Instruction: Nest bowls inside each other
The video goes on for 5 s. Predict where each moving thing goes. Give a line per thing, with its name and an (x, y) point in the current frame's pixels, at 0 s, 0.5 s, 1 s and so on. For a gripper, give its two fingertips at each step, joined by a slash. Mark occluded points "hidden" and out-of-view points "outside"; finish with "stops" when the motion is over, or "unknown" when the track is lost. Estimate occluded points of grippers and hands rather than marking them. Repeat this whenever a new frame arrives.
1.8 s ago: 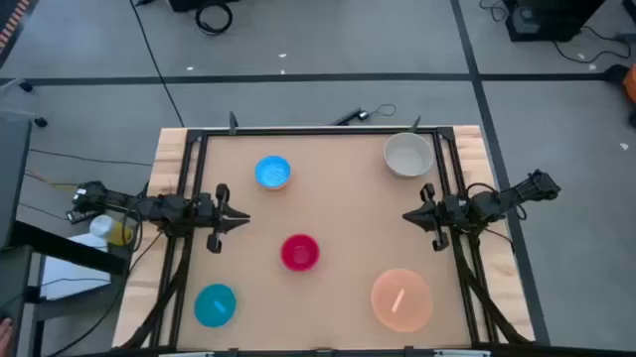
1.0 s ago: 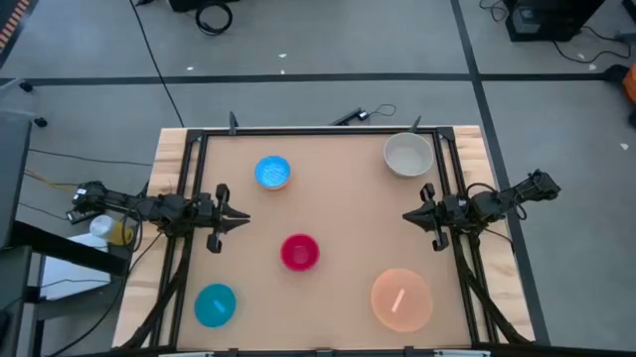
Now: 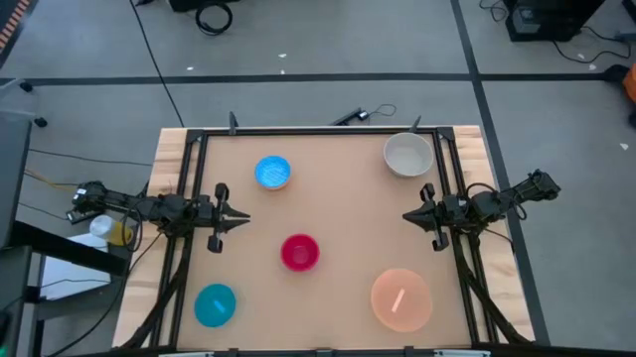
translucent peach bowl: (401, 299) (401, 299) (401, 299) (401, 299) (401, 299) (401, 299) (380, 256) (375, 186) (400, 147) (403, 153) (403, 154)
robot's left gripper: (250, 217)/(250, 221) (244, 208)/(243, 212) (249, 201)/(249, 204) (251, 194)/(252, 197) (250, 190)/(251, 194) (245, 180)/(249, 188) (244, 173)/(249, 181) (252, 178)/(256, 186) stops
robot's right gripper: (403, 217)/(403, 216) (414, 199)/(414, 198) (397, 194)/(397, 193) (371, 253)/(371, 252) (378, 276)/(377, 271) (397, 280)/(396, 268) (374, 248)/(374, 247) (397, 147)/(398, 147) (425, 139)/(426, 139) (424, 142)/(432, 139) (427, 157)/(433, 154)

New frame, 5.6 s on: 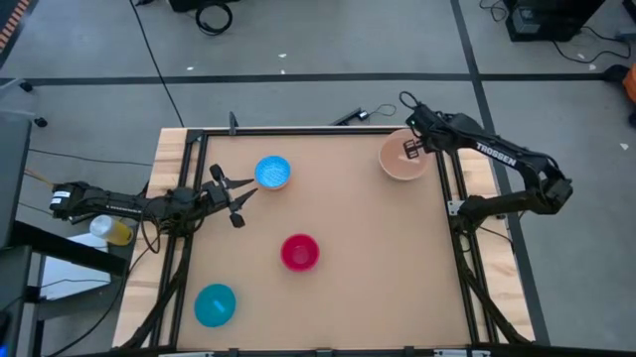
teal bowl: (215, 305) (215, 305) (215, 305) (215, 305) (215, 298) (248, 264) (302, 182) (327, 173) (334, 173) (375, 143) (396, 153)
robot's left gripper: (254, 181)/(258, 188) (254, 181)/(258, 189) (253, 195)/(254, 203) (220, 270)/(219, 278) (218, 276)/(218, 284) (251, 241)/(251, 241) (293, 166)/(293, 166) (315, 158)/(315, 158) (320, 161)/(321, 163) (298, 159)/(303, 171) (293, 161)/(298, 173)
robot's right gripper: (430, 144)/(430, 143) (427, 156)/(427, 156) (385, 152)/(388, 150) (345, 189)/(347, 185) (347, 199)/(348, 196) (341, 210)/(342, 207) (333, 186)/(337, 176) (338, 169)/(344, 158) (348, 155)/(348, 154) (387, 131)/(387, 131) (409, 144)/(409, 144)

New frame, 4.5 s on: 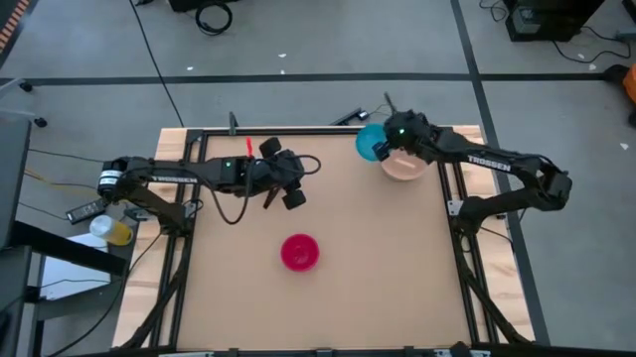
teal bowl: (375, 143) (396, 153) (400, 157) stops
light blue patterned bowl: hidden hidden hidden (271, 168) (271, 165) (276, 161) (313, 178) (324, 177) (328, 170) (333, 170) (330, 195)
robot's left gripper: (298, 159)/(303, 171) (293, 161)/(298, 173) (298, 177)/(302, 189) (274, 183)/(278, 192) (276, 175)/(279, 183) (276, 178)/(276, 180) (307, 191)/(307, 191) (316, 185)/(316, 185) (323, 180)/(323, 181) (330, 183)/(328, 186) (331, 202)/(330, 206)
robot's right gripper: (387, 131)/(387, 131) (409, 144)/(409, 144) (408, 149)/(416, 146) (408, 143)/(416, 139) (392, 157)/(399, 152) (377, 171)/(382, 165) (370, 182)/(374, 174) (346, 168)/(351, 159) (340, 167)/(346, 158) (349, 159)/(350, 159) (353, 179)/(354, 179)

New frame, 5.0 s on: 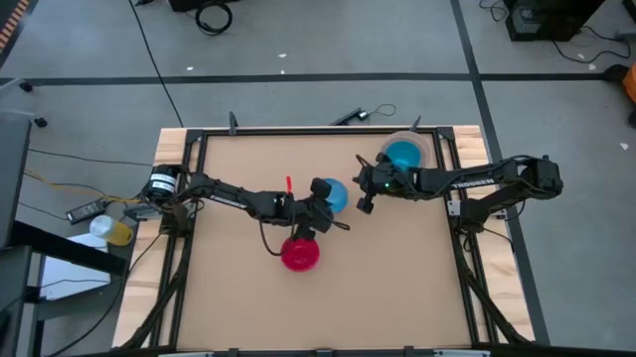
light blue patterned bowl: (330, 195) (336, 184) (336, 187) (336, 189) (364, 165) (392, 149) (401, 154) stops
robot's left gripper: (331, 202)/(330, 206) (324, 194)/(324, 197) (313, 194)/(313, 198) (303, 196)/(303, 199) (300, 188)/(301, 191) (300, 191)/(301, 194) (300, 191)/(301, 194) (298, 194)/(299, 196) (297, 193)/(298, 196) (286, 216)/(287, 218) (281, 226)/(285, 234)
robot's right gripper: (353, 179)/(354, 179) (349, 169)/(353, 163) (344, 182)/(349, 175) (341, 187)/(345, 181) (350, 169)/(351, 168) (407, 134)/(408, 133) (411, 148)/(414, 147) (407, 138)/(416, 134) (395, 138)/(402, 131) (363, 194)/(365, 185) (345, 218)/(347, 208)

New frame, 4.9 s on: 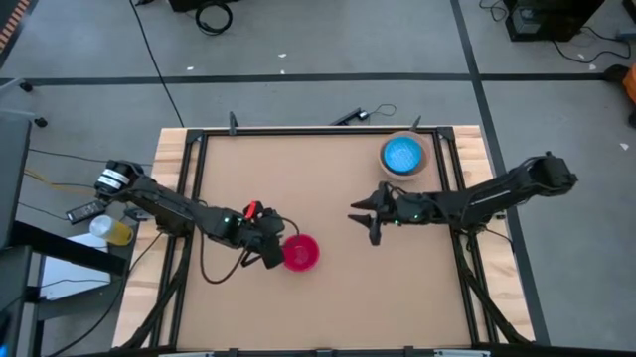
magenta bowl: (300, 253) (299, 251) (298, 246) (300, 233) (306, 213) (307, 214) (311, 206) (341, 189) (394, 156) (401, 154) (409, 153)
robot's left gripper: (281, 228)/(283, 234) (289, 228)/(295, 240) (297, 236)/(298, 237) (300, 218)/(300, 219) (300, 195)/(300, 196) (303, 196)/(303, 197) (308, 191)/(308, 192) (315, 188)/(318, 198) (311, 192)/(315, 204) (305, 174)/(308, 186) (298, 156)/(301, 167)
robot's right gripper: (349, 216)/(351, 206) (333, 226)/(335, 216) (333, 221)/(335, 211) (331, 209)/(334, 199) (330, 205)/(335, 193) (317, 208)/(322, 196) (315, 198)/(320, 187) (344, 176)/(344, 175) (404, 147)/(405, 146) (410, 149)/(418, 147) (416, 149)/(425, 146)

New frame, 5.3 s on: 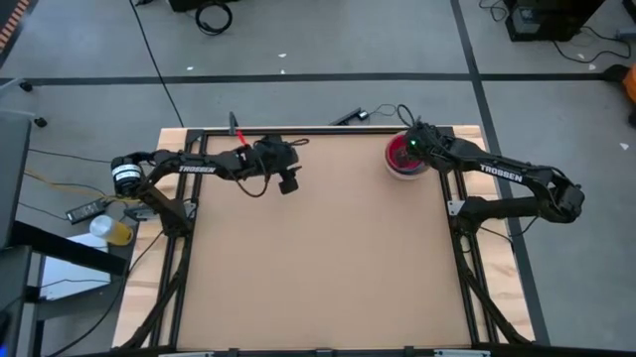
magenta bowl: (406, 153) (393, 157) (374, 176) (367, 165) (360, 154) (353, 143) (355, 146) (357, 147) (359, 144) (361, 141) (362, 139)
robot's left gripper: (297, 156)/(301, 166) (291, 155)/(296, 166) (291, 160)/(295, 171) (274, 165)/(278, 177) stops
robot's right gripper: (411, 147)/(419, 144) (397, 147)/(404, 143) (378, 155)/(383, 148) (373, 156)/(376, 149) (355, 180)/(357, 172) (350, 182)/(352, 174) (349, 161)/(352, 153) (352, 164)/(353, 162) (351, 163)/(351, 163) (351, 164)/(356, 152) (356, 157)/(359, 149)

